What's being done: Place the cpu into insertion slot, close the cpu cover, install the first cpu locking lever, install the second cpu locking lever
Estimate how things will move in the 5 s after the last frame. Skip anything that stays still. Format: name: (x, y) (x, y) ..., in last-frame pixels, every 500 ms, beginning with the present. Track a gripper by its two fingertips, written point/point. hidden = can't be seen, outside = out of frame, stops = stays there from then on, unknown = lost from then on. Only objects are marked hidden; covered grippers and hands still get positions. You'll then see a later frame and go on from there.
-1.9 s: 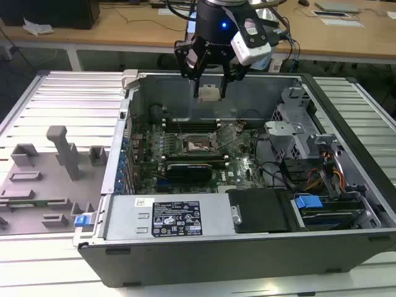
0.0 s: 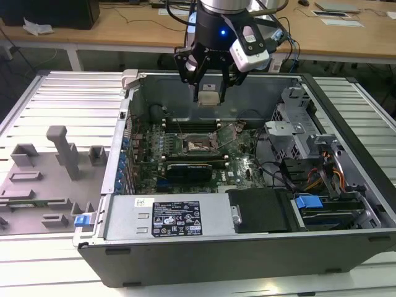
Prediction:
silver square CPU: (209, 99) (208, 101) (208, 102) (208, 103) (208, 105) (207, 106) (207, 110) (206, 114) (205, 118) stops
gripper: (219, 100)/(198, 99) (219, 102)/(197, 101) (219, 103)/(197, 102) (218, 104)/(197, 104) (218, 106)/(197, 105) (218, 107)/(196, 107) (217, 111)/(196, 110) (216, 114)/(196, 114) (216, 118)/(195, 118) stops

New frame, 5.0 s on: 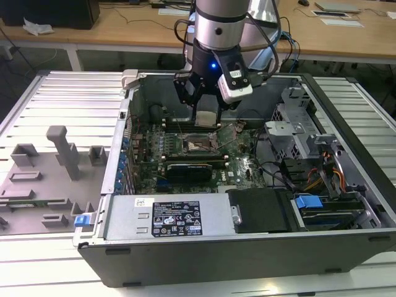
gripper: (216, 121)/(196, 119) (217, 122)/(197, 119) (217, 123)/(198, 119) (218, 124)/(199, 118) (218, 125)/(200, 118) (218, 126)/(201, 118) (218, 127)/(202, 118) (218, 128)/(203, 118) (218, 129)/(204, 118) stops

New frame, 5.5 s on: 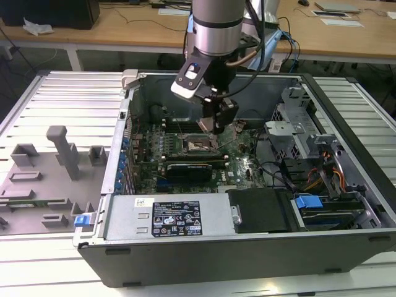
silver square CPU: (209, 124) (209, 126) (209, 126) (208, 128) (208, 131) (207, 132) (207, 132) (206, 132) (204, 132) (203, 133) (202, 134)
gripper: (217, 132)/(208, 119) (217, 133)/(209, 120) (216, 135)/(210, 121) (214, 137)/(210, 123) (213, 140)/(209, 126) (212, 141)/(209, 127) (211, 141)/(209, 128) (209, 141)/(208, 127) (208, 141)/(206, 128) (206, 142)/(204, 128) (205, 143)/(203, 130)

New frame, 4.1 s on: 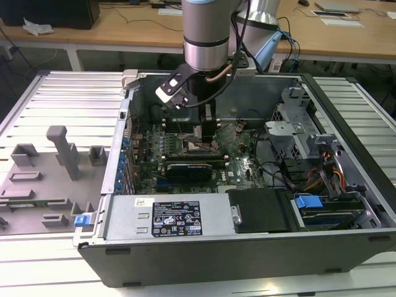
silver square CPU: (204, 132) (203, 134) (201, 135) (200, 136) (200, 137) (199, 139) stops
gripper: (207, 141)/(206, 128) (206, 142)/(204, 129) (204, 144)/(203, 130) (203, 144)/(201, 131) (201, 146)/(200, 133) (201, 149)/(199, 136) stops

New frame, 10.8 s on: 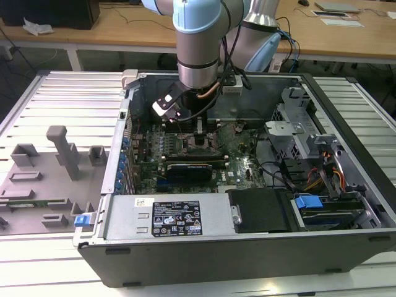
gripper: (200, 144)/(200, 143) (200, 141)/(200, 141) (201, 136)/(201, 136) (201, 131)/(201, 130) (202, 126)/(202, 126) (202, 126)/(202, 126) (202, 126)/(202, 126) (202, 126)/(202, 126) (202, 125)/(202, 125) (205, 125)/(205, 125) (212, 125)/(212, 125)

